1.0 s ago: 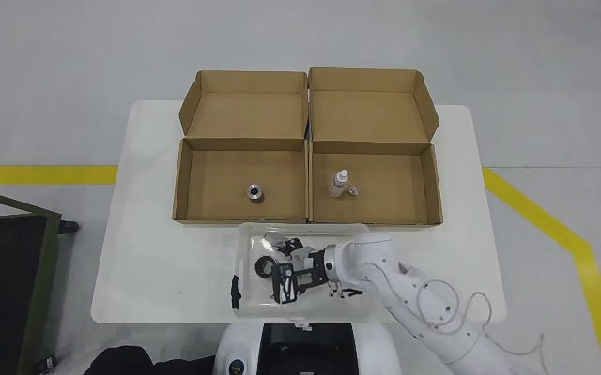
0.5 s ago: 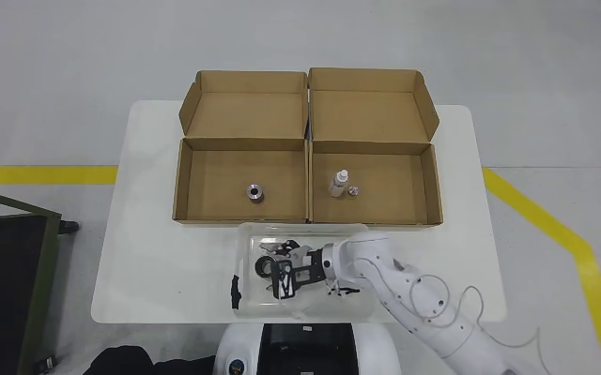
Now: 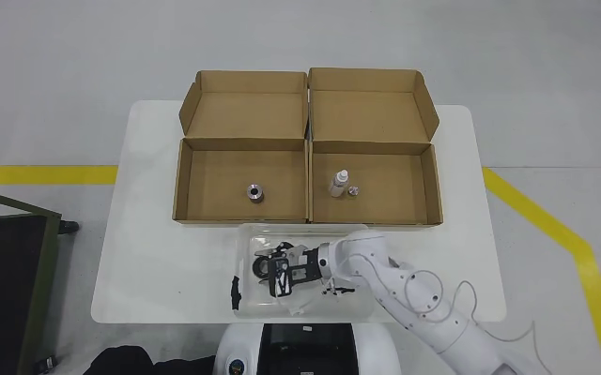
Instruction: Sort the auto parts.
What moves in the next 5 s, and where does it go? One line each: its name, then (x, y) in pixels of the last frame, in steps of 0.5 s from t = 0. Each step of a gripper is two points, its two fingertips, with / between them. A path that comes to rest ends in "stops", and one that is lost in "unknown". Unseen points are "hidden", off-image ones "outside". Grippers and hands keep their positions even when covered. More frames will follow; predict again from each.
dark metal cylindrical sleeve: (263, 267) (262, 266) (263, 259) (268, 244) (282, 218) (300, 188) (315, 168) (317, 163) (299, 174) (283, 184) (276, 188)
robot's right gripper: (261, 282)/(258, 253) (259, 282)/(256, 252) (258, 277)/(256, 244) (262, 264)/(264, 228) (276, 238)/(282, 196) (291, 211)/(302, 162) (309, 191)/(325, 138) (311, 186)/(328, 132) (288, 198)/(299, 151) (274, 199)/(283, 164) (265, 204)/(273, 174)

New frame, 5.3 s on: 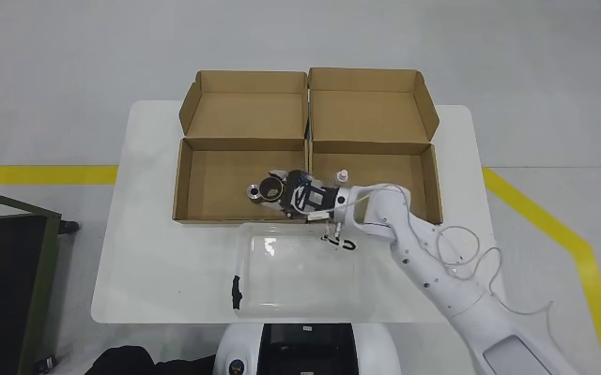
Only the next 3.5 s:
dark metal cylindrical sleeve: (271, 190) (273, 190) (275, 191) (277, 193) (282, 194) stops
robot's right gripper: (262, 204)/(270, 176) (265, 202)/(273, 176) (266, 204)/(274, 180) (267, 211)/(278, 172) (258, 214)/(272, 156) (261, 211)/(279, 144) (303, 223)/(328, 155) (362, 217)/(403, 161)

